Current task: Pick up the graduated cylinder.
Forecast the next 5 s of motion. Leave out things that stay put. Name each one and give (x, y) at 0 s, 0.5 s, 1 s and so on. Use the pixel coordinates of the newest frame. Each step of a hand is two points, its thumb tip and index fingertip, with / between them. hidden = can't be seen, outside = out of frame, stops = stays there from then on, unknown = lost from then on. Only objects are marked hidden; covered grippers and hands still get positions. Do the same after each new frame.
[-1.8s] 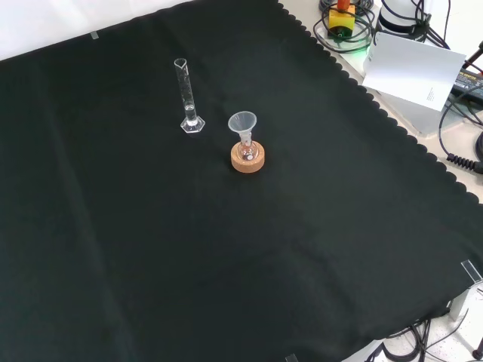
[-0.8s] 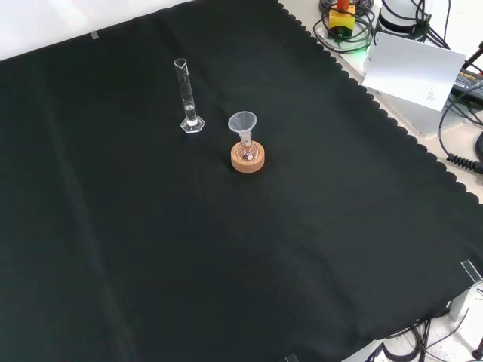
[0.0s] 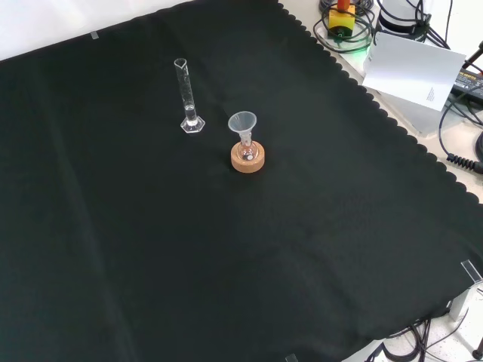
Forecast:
white and black robot hand: outside outside (189, 21)/(143, 13) (184, 21)/(141, 13) outside outside (185, 25)/(144, 21) (192, 47)/(152, 47) (194, 60)/(154, 63) (197, 72)/(155, 75) (203, 81)/(162, 85)

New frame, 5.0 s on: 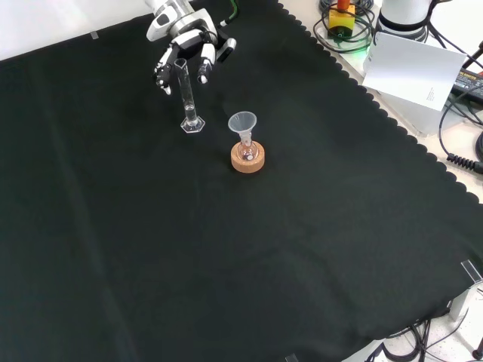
white and black robot hand: (203, 81)/(162, 85) (203, 87)/(165, 91) (203, 91)/(167, 94) (202, 94)/(170, 97) (201, 95)/(171, 98) (200, 97)/(172, 100) (199, 97)/(173, 100) (198, 94)/(172, 97) (199, 93)/(172, 95) (199, 94)/(173, 97) (198, 96)/(177, 98)

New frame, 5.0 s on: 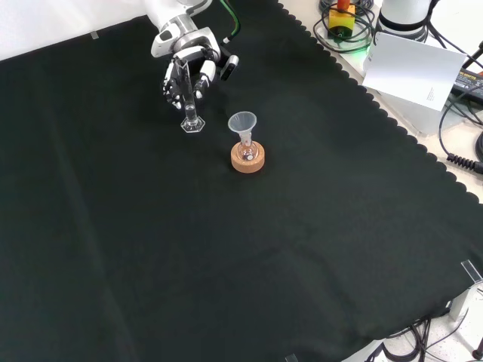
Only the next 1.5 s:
clear glass graduated cylinder: (188, 98) (188, 94) (188, 82) (191, 69)
white and black robot hand: (198, 96)/(177, 98) (198, 93)/(177, 95) (198, 85)/(175, 86) (201, 73)/(179, 73)

